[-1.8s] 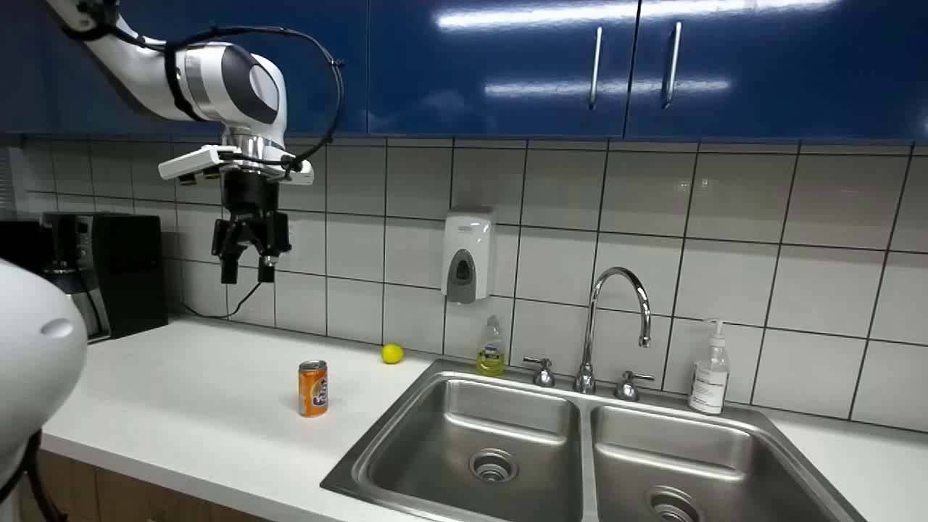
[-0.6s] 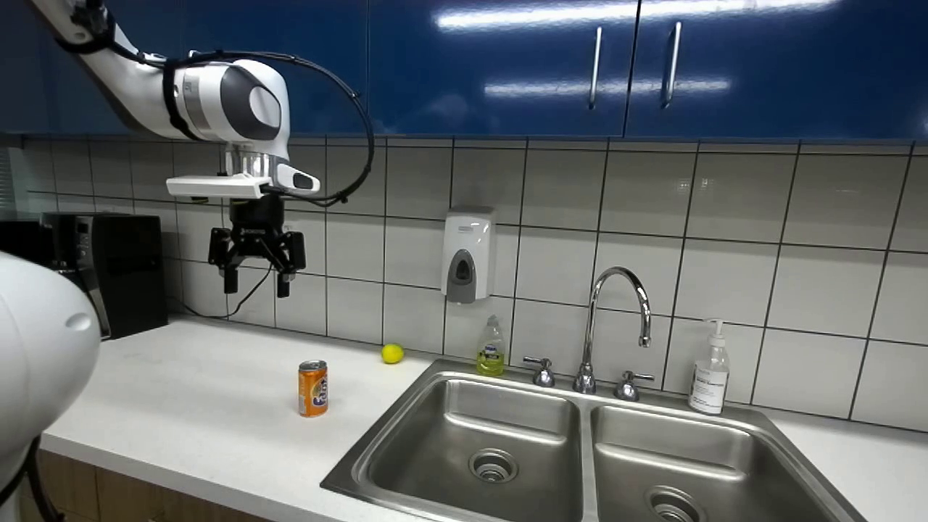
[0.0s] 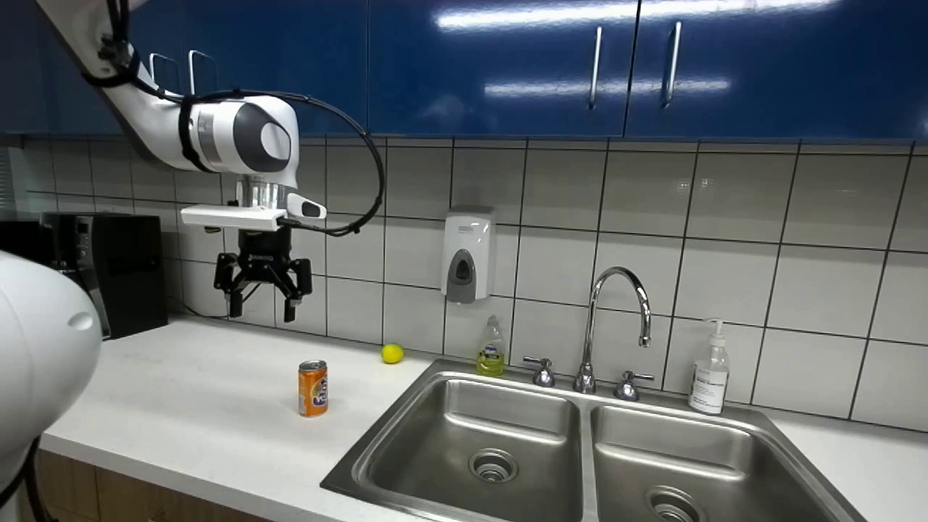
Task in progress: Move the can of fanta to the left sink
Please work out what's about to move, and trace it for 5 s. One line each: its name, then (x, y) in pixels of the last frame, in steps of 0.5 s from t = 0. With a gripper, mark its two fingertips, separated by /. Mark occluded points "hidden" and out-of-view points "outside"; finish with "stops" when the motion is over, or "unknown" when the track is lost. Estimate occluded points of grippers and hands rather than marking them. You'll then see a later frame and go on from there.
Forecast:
orange Fanta can: (313, 389) (313, 389) (313, 389) (313, 389) (313, 389) (313, 389) (316, 390) (320, 390) (326, 375) (338, 364) (369, 375)
gripper: (289, 320)/(238, 317) (291, 355)/(241, 351) (305, 371)/(258, 366) (329, 379)/(286, 374) (336, 380)/(295, 375) (339, 379)/(299, 374) (335, 382)/(304, 379) (335, 385)/(308, 383) (338, 370)/(312, 368) (351, 358)/(326, 355) (383, 371)/(360, 366)

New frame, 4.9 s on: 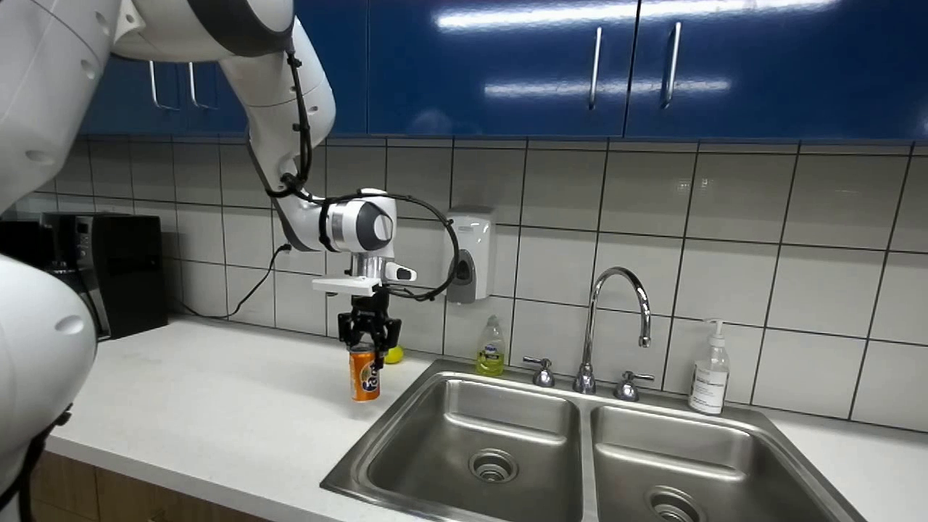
orange Fanta can: (364, 373) (402, 389) (425, 408) (447, 434) (452, 458) (456, 466) stops
gripper: (379, 368)/(355, 364) (417, 385)/(394, 378) (444, 401)/(422, 391) (460, 432)/(440, 420) (466, 459)/(446, 446) (469, 467)/(449, 454) (470, 470)/(450, 458) (473, 469)/(448, 453) (479, 458)/(450, 441) (481, 439)/(451, 423) (467, 424)/(434, 412)

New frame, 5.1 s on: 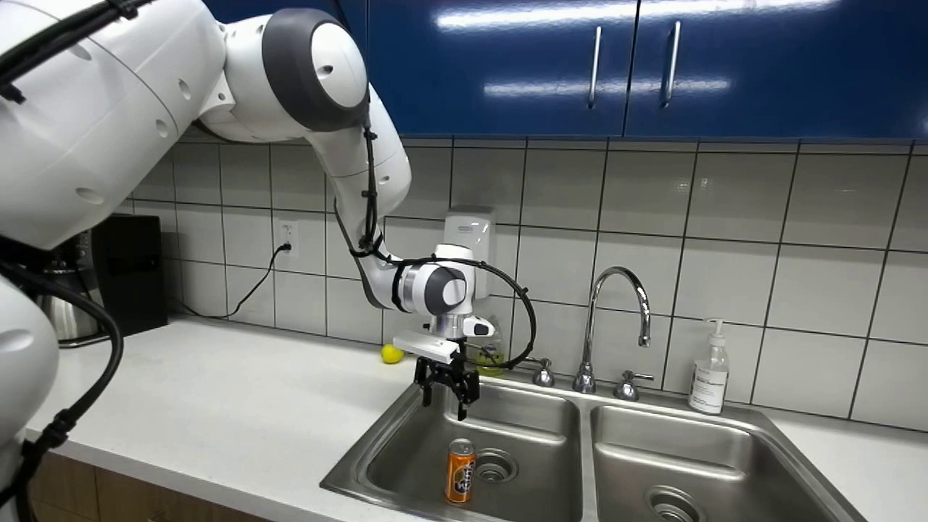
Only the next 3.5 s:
gripper: (462, 419)/(428, 408) (442, 403)/(407, 392) (417, 401)/(381, 390) (383, 407)/(343, 395) (346, 404)/(305, 389) (330, 402)/(289, 386) stops

